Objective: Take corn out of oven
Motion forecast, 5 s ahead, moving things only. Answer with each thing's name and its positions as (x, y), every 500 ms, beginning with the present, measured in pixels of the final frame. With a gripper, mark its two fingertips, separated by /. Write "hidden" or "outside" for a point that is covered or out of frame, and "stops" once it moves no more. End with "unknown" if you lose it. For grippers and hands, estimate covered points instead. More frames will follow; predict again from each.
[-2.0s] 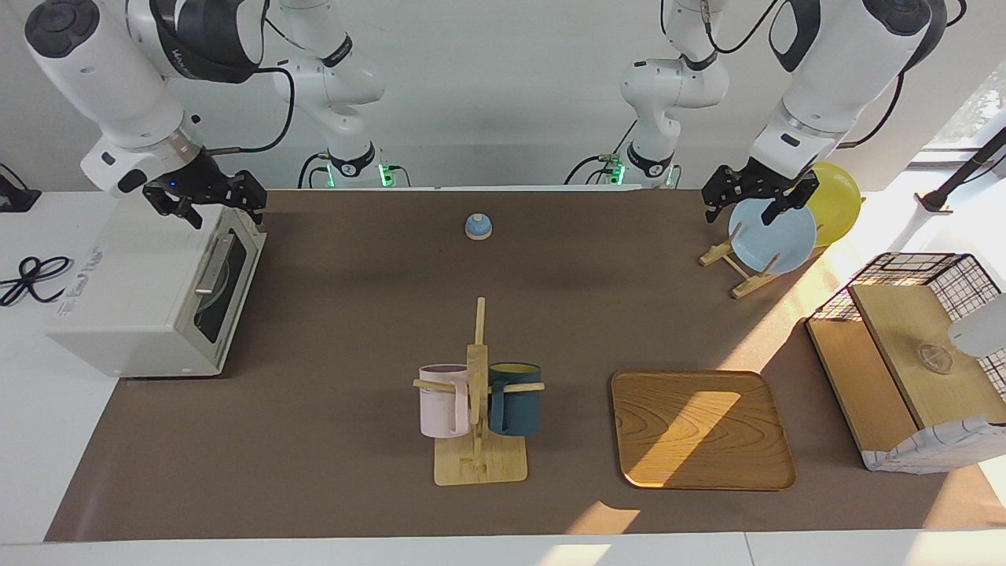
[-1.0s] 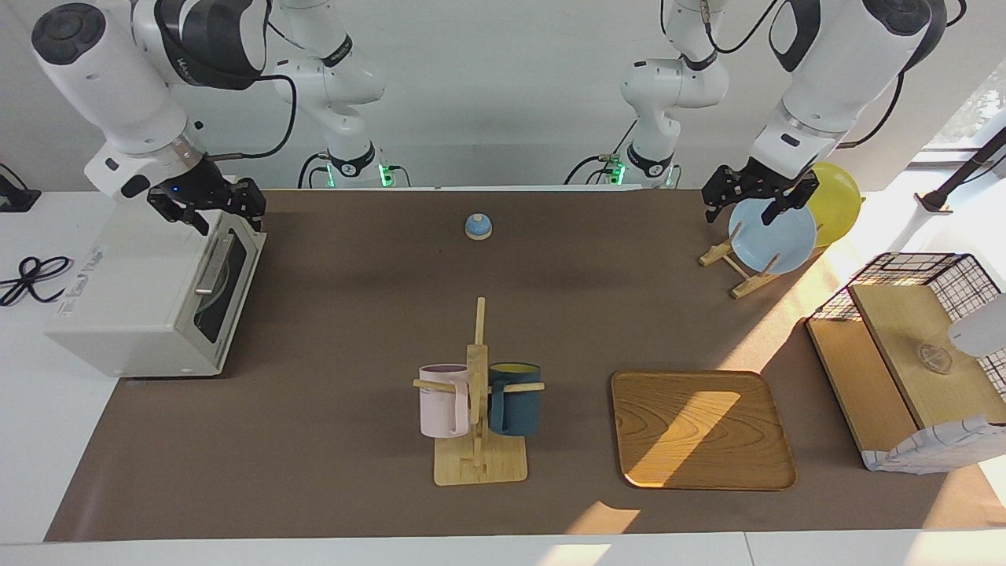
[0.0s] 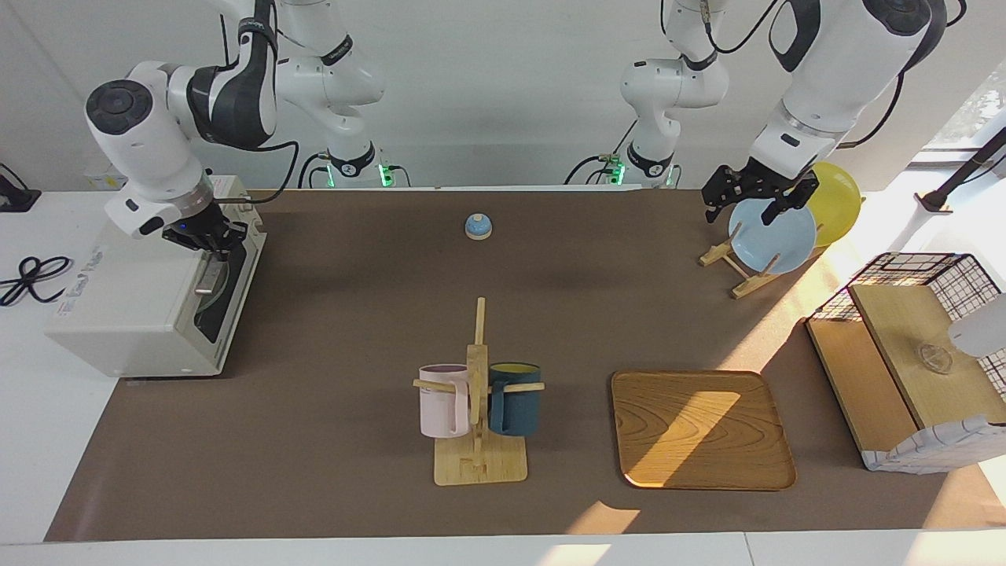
oven door with glass window: (222, 288) (222, 288) (234, 288) (263, 296) (274, 308) stops
pale green plate: hidden hidden (193, 288) (207, 288) (222, 289) (224, 290) (225, 291) (226, 292) (233, 295) (305, 292) (408, 298)
yellow corn cob: hidden hidden (192, 283) (205, 283) (222, 283) (224, 284) (225, 285) (228, 286) (238, 290) (299, 290) (397, 298)
robot's right gripper: (222, 257)/(223, 257) (212, 257)/(213, 257) (238, 262)/(238, 262) (305, 301)/(305, 301) (321, 320)/(321, 320) (337, 320)/(337, 320) (270, 289)/(296, 292) (258, 289)/(286, 291) (280, 289)/(283, 289) (346, 283)/(348, 283) (457, 295)/(459, 295)

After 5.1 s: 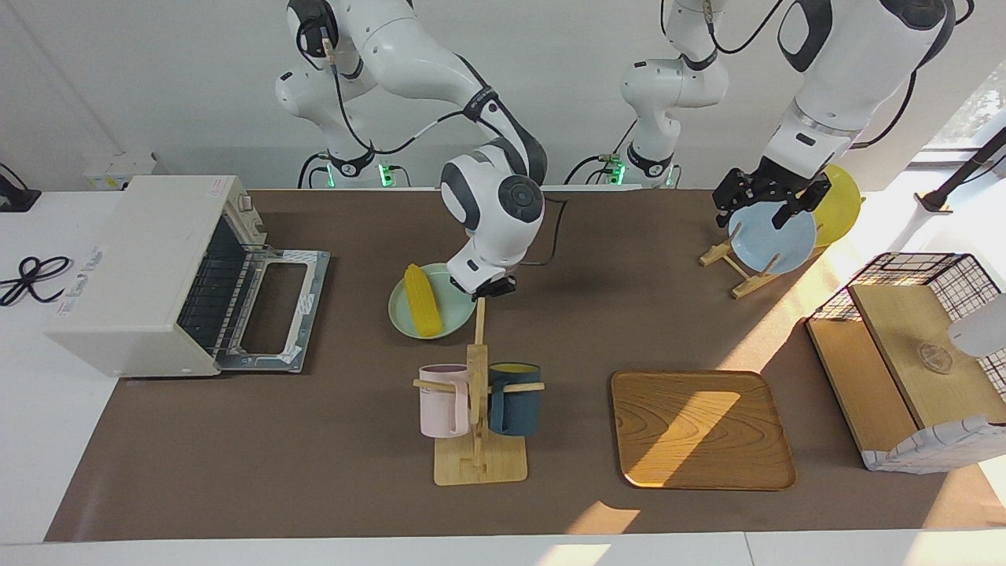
oven door with glass window: (275, 310) (275, 310) (275, 310) (275, 310) (275, 310) (275, 310) (273, 307) (257, 300) (230, 290) (222, 288) (222, 288)
pale green plate: (432, 300) (458, 302) (471, 311) stops
yellow corn cob: (421, 300) (446, 301) (467, 310) (467, 310) (467, 310) (467, 310) (467, 310) (468, 310) (470, 311) (476, 313) (538, 326)
robot's left gripper: (725, 224)/(777, 224) (716, 235)/(767, 236) (695, 253)/(745, 255) (624, 280)/(673, 287) (529, 287)/(576, 295) (460, 304)/(503, 311) (451, 314)/(493, 320) (449, 315)/(490, 319) (456, 318)/(482, 320) (463, 321)/(487, 323) (552, 331)/(579, 330)
robot's right gripper: (473, 299)/(474, 299) (507, 303)/(510, 304) (495, 312)/(508, 314) (407, 310)/(407, 310) (358, 320)/(358, 320) (332, 317)/(332, 317) (319, 315)/(319, 315) (289, 287)/(289, 287) (216, 263)/(219, 263) (207, 242)/(250, 241) (218, 228)/(274, 224)

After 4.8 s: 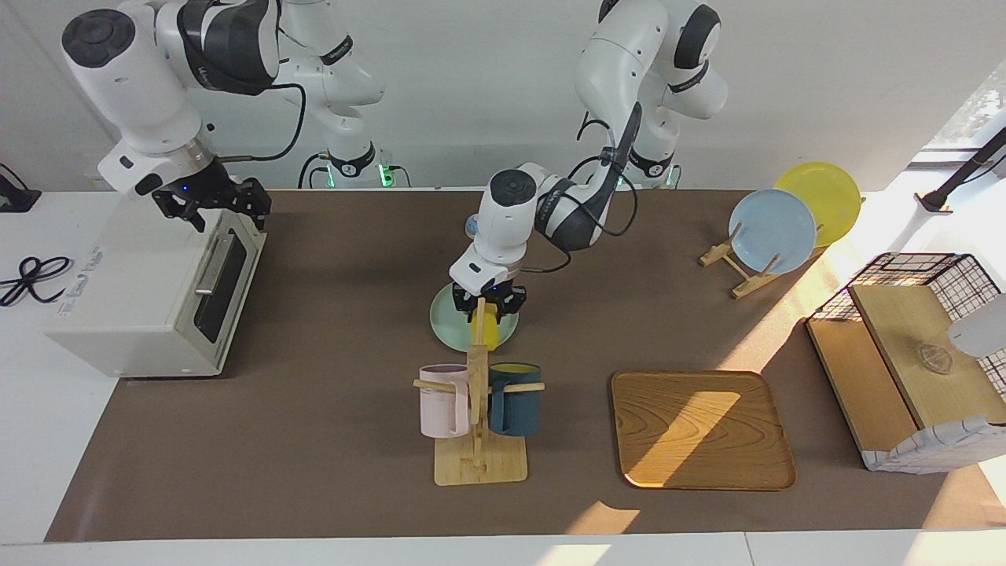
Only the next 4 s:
yellow corn cob: (486, 316) (645, 350) (688, 397) (701, 431) stops
robot's left gripper: (510, 324)/(537, 324) (633, 359)/(661, 358) (684, 427)/(712, 426) (689, 440)/(717, 440) (683, 429)/(731, 430) (708, 369)/(760, 367) (734, 257)/(787, 256) (727, 198)/(777, 196) (714, 212)/(763, 211)

